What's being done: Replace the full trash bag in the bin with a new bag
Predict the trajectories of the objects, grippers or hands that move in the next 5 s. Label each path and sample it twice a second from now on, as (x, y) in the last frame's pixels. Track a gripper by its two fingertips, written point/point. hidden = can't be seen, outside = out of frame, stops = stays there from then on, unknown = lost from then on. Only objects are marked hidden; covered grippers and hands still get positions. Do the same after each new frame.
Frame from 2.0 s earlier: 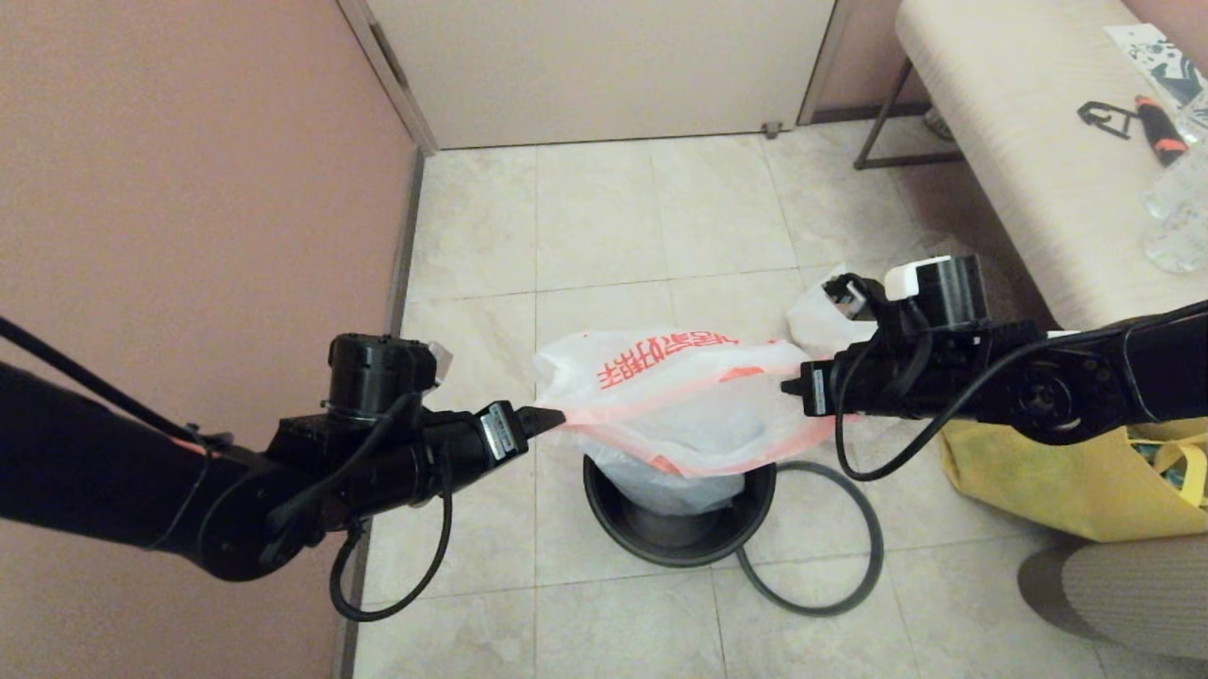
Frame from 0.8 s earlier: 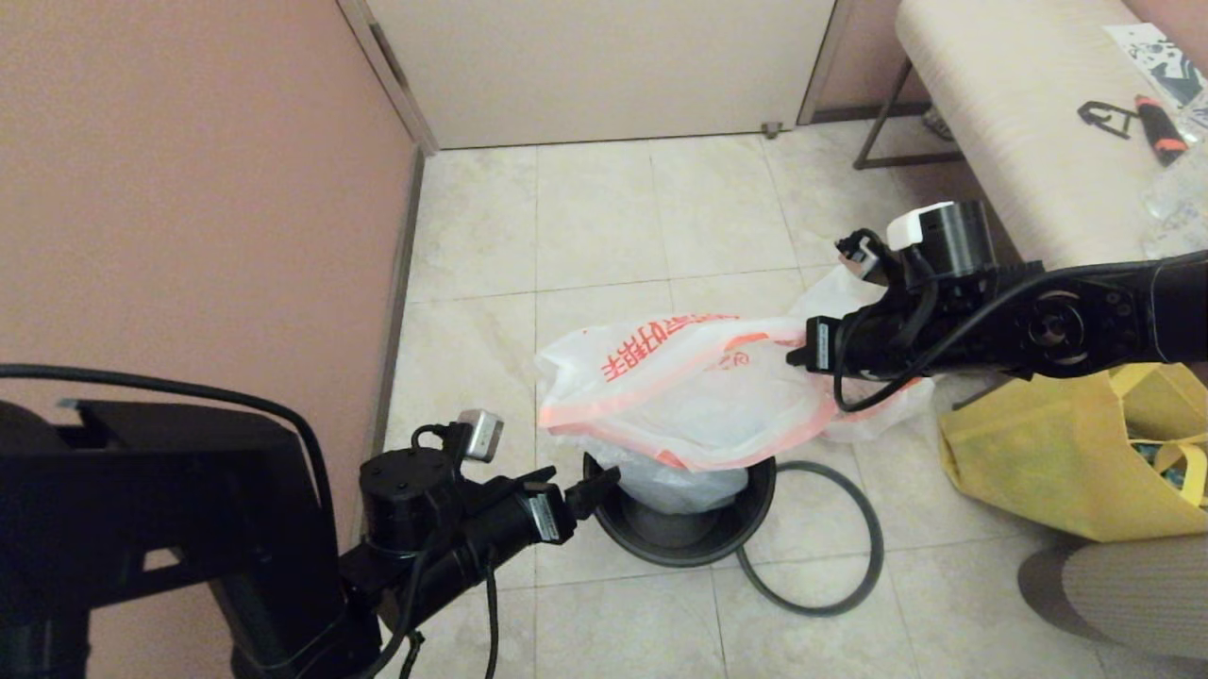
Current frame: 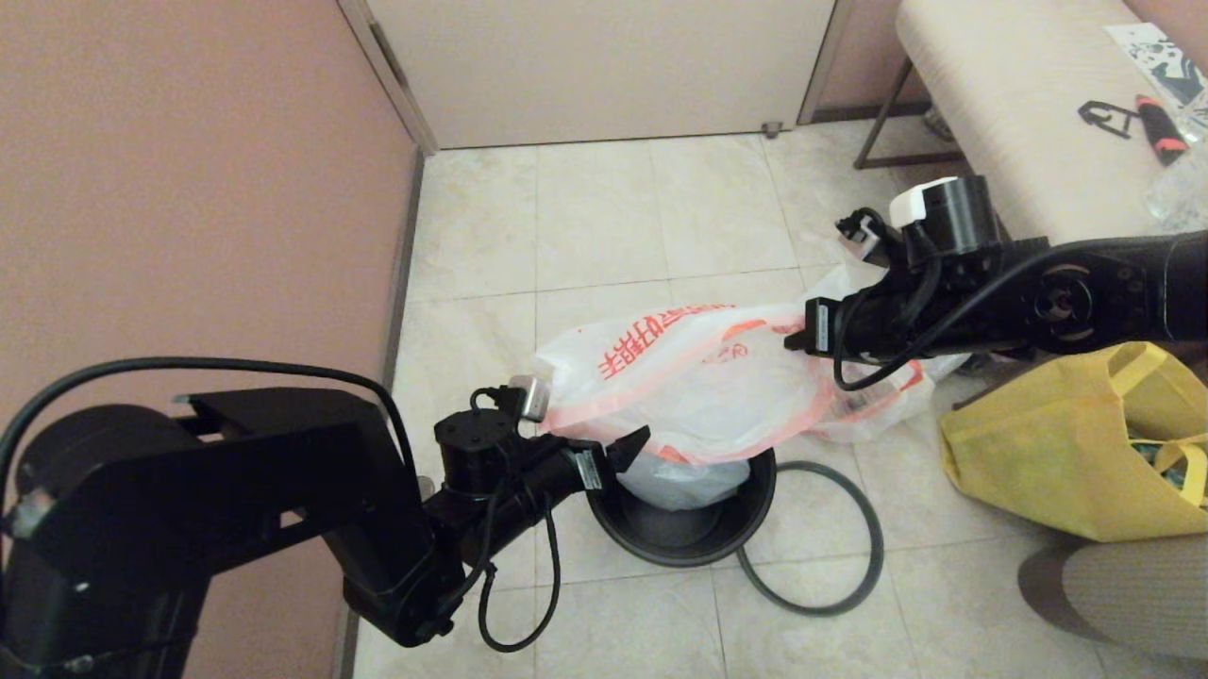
white plastic bag with red print: (683, 396) (683, 393) (685, 396) (687, 402) (688, 434) (690, 466) (690, 494) (683, 493) (679, 484) (673, 472) (642, 463)
black round trash bin: (678, 470) (678, 470) (678, 470) (678, 470) (678, 470) (678, 470) (678, 470) (678, 470) (678, 466) (676, 460) (655, 449)
robot's left gripper: (583, 427)/(646, 430) (588, 421)/(654, 425) (625, 407)/(636, 407) (600, 420)/(601, 420) (582, 474)/(583, 475) (583, 524)/(584, 524) (574, 552)/(575, 552) (568, 557)/(569, 557) (570, 527)/(571, 527) (586, 497)/(587, 497) (577, 498)/(578, 498)
robot's right gripper: (790, 339)/(791, 340) (788, 338)/(789, 339) (788, 345)/(789, 345) (802, 379)/(804, 379) (833, 451)/(834, 452) (814, 478)/(816, 478) (820, 504)/(821, 504) (808, 492)/(809, 492) (815, 468)/(816, 468) (793, 431)/(794, 431) (735, 429)/(737, 429)

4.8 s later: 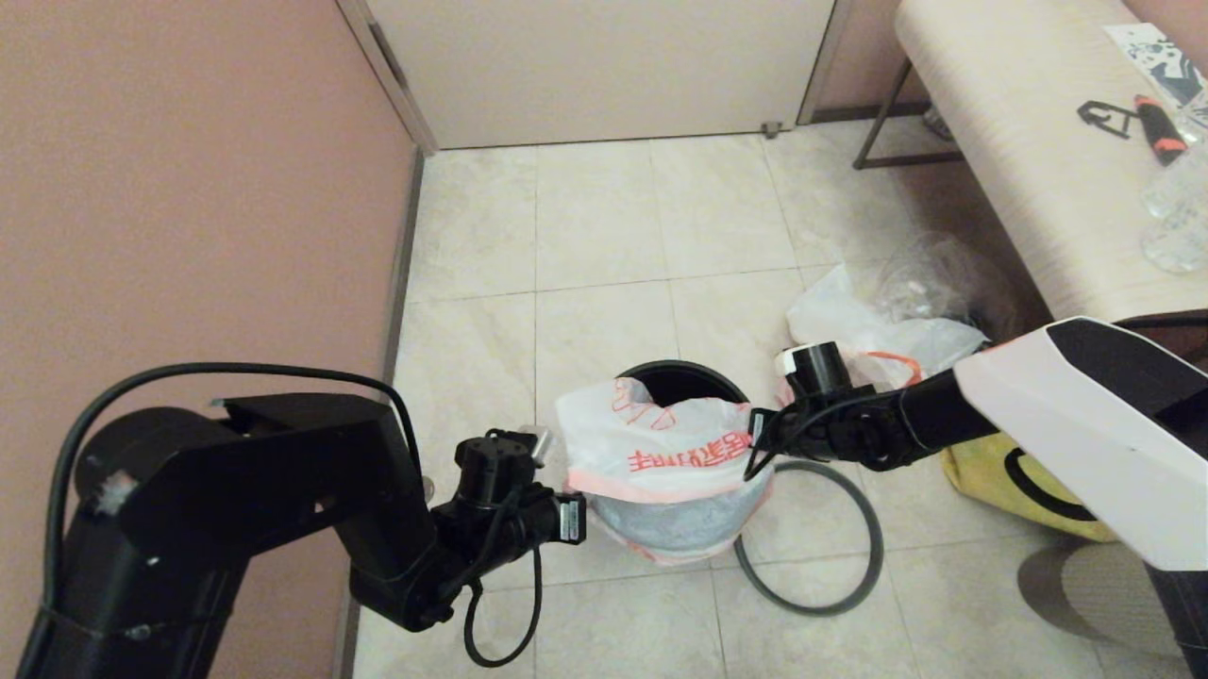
white plastic bag with red print: (664, 470) (610, 452) (615, 445) (614, 442) (613, 441) (614, 441) (615, 441) (615, 445) (614, 448) (611, 454) (583, 492)
black round trash bin: (674, 456) (628, 439) (628, 437) (627, 434) (627, 434) (627, 434) (627, 434) (627, 436) (628, 439) (626, 444) (597, 480)
robot's left gripper: (583, 497)/(584, 497) (551, 488)/(552, 488) (521, 483)/(522, 483) (530, 485)/(532, 485) (489, 496)/(531, 496) (516, 497)/(577, 493) (540, 474)/(604, 467) (536, 467)/(599, 459) (550, 463)/(581, 459) (553, 461)/(562, 460) (513, 504)/(522, 502)
robot's right gripper: (763, 433)/(764, 434) (715, 422)/(716, 422) (727, 407)/(728, 407) (725, 403)/(727, 403) (725, 403)/(727, 403) (726, 404)/(728, 404) (726, 402)/(727, 402) (725, 402)/(726, 402) (724, 403)/(725, 403) (713, 425)/(714, 425) (680, 459)/(697, 457)

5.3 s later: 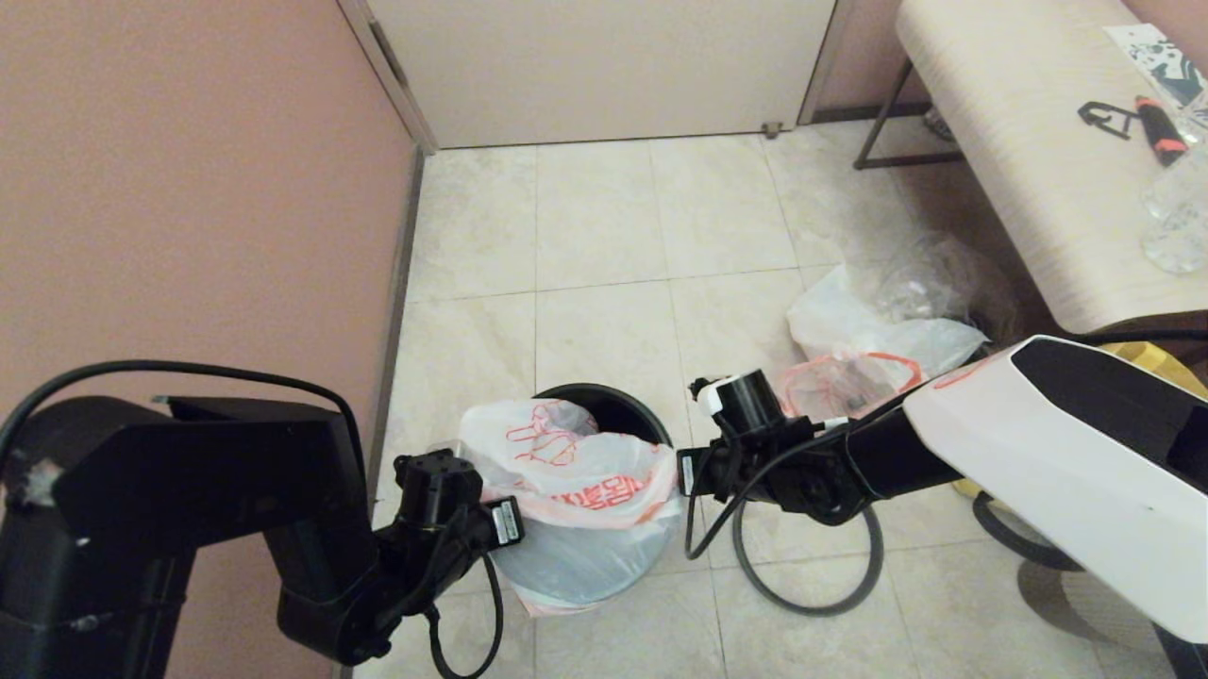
white plastic bag with red print: (570, 502) (582, 495) (587, 501) (590, 505) (598, 503) (607, 495) stops
robot's right gripper: (666, 467)/(707, 462) (675, 493)/(732, 478) (673, 506)/(739, 484) (657, 535)/(723, 503) (682, 547)/(735, 514) (702, 538)/(739, 515) (732, 505)/(759, 491) (750, 466)/(775, 461) (736, 490)/(737, 489) (721, 540)/(722, 539) (711, 516)/(712, 515)

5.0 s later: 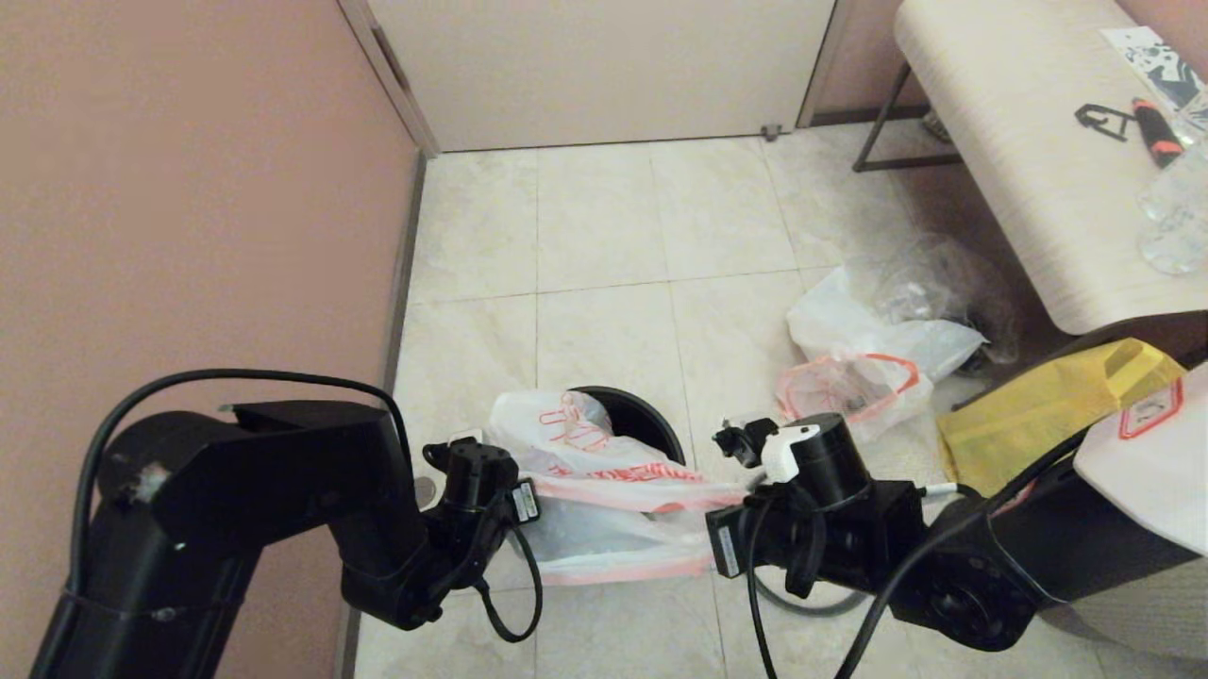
black round trash bin: (593, 485) (593, 485) (593, 485) (593, 485) (595, 488) (598, 494) (605, 502) stops
robot's left gripper: (500, 495)/(509, 493) (500, 497)/(508, 495) (502, 499)/(511, 497) (517, 511)/(526, 510) (518, 515)/(528, 514) (520, 519)/(530, 517) (524, 516)/(532, 515) (522, 511)/(530, 510) stops
robot's right gripper: (711, 516)/(712, 515) (719, 516)/(720, 515) (710, 509)/(711, 508) (715, 447)/(717, 447) (721, 418)/(723, 418) (717, 403)/(718, 403) (718, 433)/(719, 433) (732, 471)/(734, 471) (707, 479)/(709, 479) (704, 518)/(706, 517) (669, 463)/(671, 463)

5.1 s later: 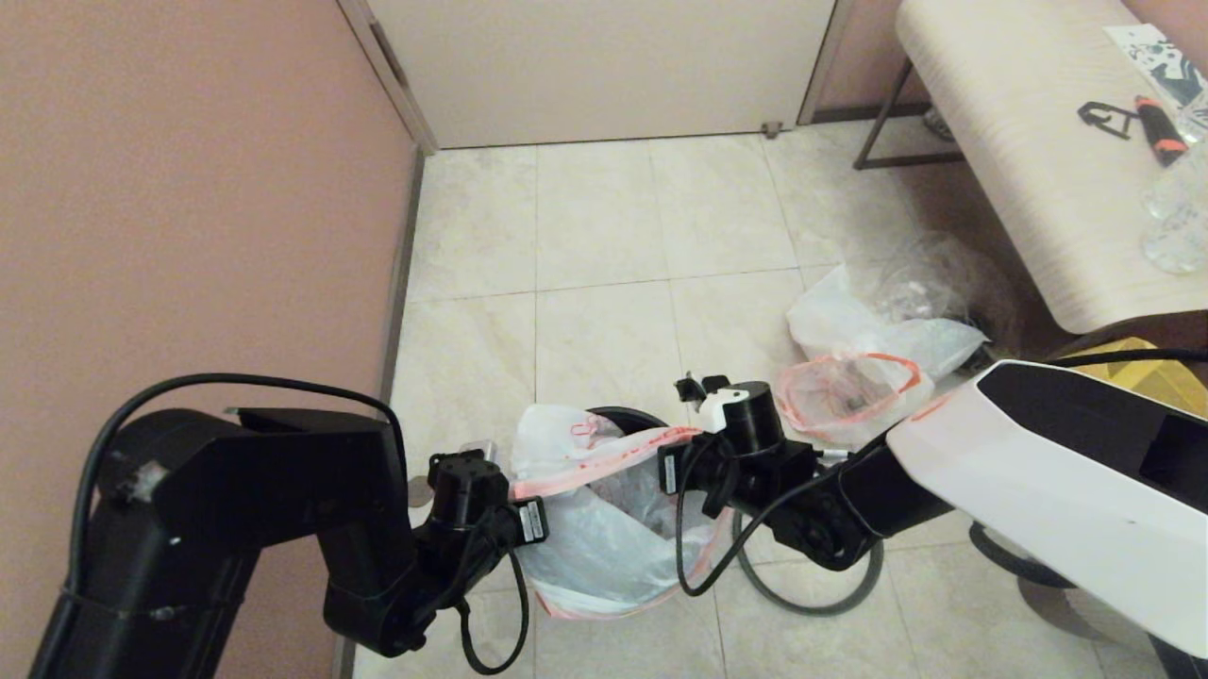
black round trash bin: (611, 507) (611, 507) (611, 507) (611, 507) (611, 506) (611, 505) (611, 505) (613, 505) (618, 512) (629, 527) (629, 525)
robot's right gripper: (669, 444)/(671, 444) (677, 400)/(679, 400) (663, 400)/(664, 399) (668, 406)/(669, 406) (661, 435)/(662, 434) (627, 469)/(628, 468) (599, 452)/(600, 452) (595, 414)/(596, 413) (589, 406)/(591, 406) (624, 397)/(625, 397) (665, 399)/(666, 399)

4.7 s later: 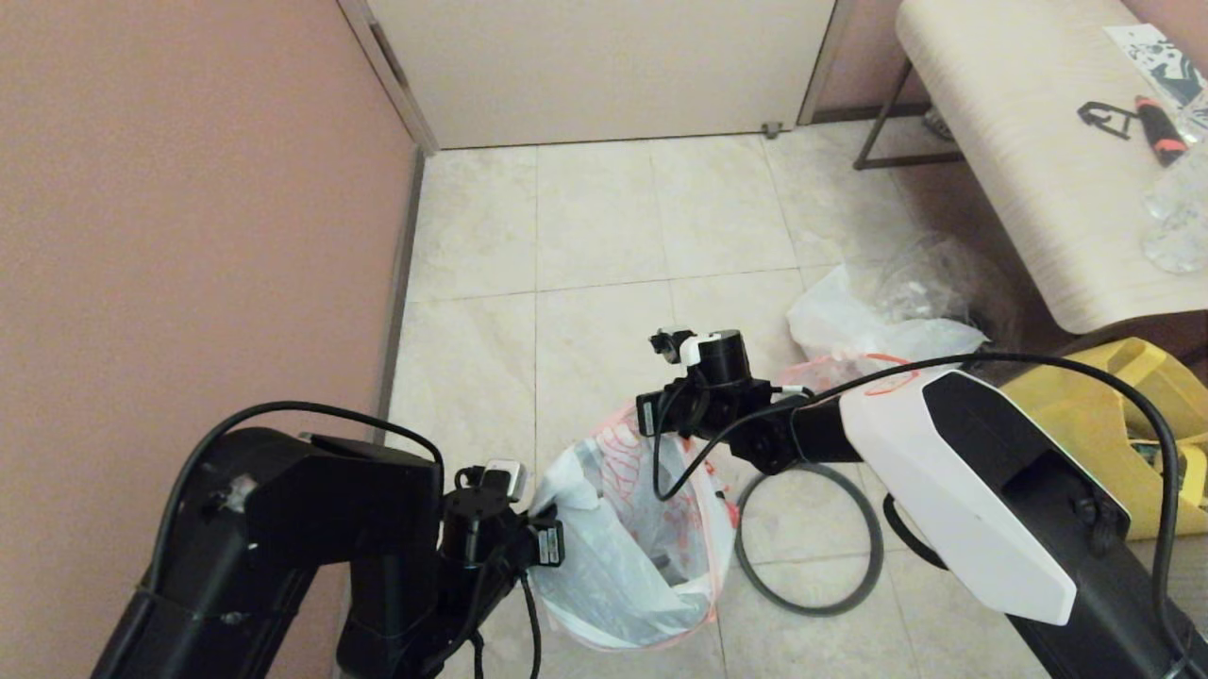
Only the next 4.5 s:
white plastic bag with red print: (632, 530) (626, 520) (620, 510) (616, 503) (622, 512) (625, 519) stops
black round trash bin: (632, 532) (627, 522) (621, 512) (618, 505) (623, 513) stops
robot's left gripper: (542, 514)/(550, 515) (537, 507)/(545, 507) (526, 501)/(534, 501) (510, 493)/(533, 492) (513, 480)/(567, 480) (485, 502)/(535, 503) (471, 596)/(472, 596) (497, 577)/(499, 577) stops
robot's right gripper: (641, 396)/(642, 396) (680, 395)/(681, 395) (678, 382)/(679, 382) (711, 399)/(713, 399) (732, 386)/(733, 386) (701, 424)/(702, 423) (632, 471)/(633, 470) (630, 535)/(631, 534) (650, 535)/(650, 534) (609, 545)/(610, 544)

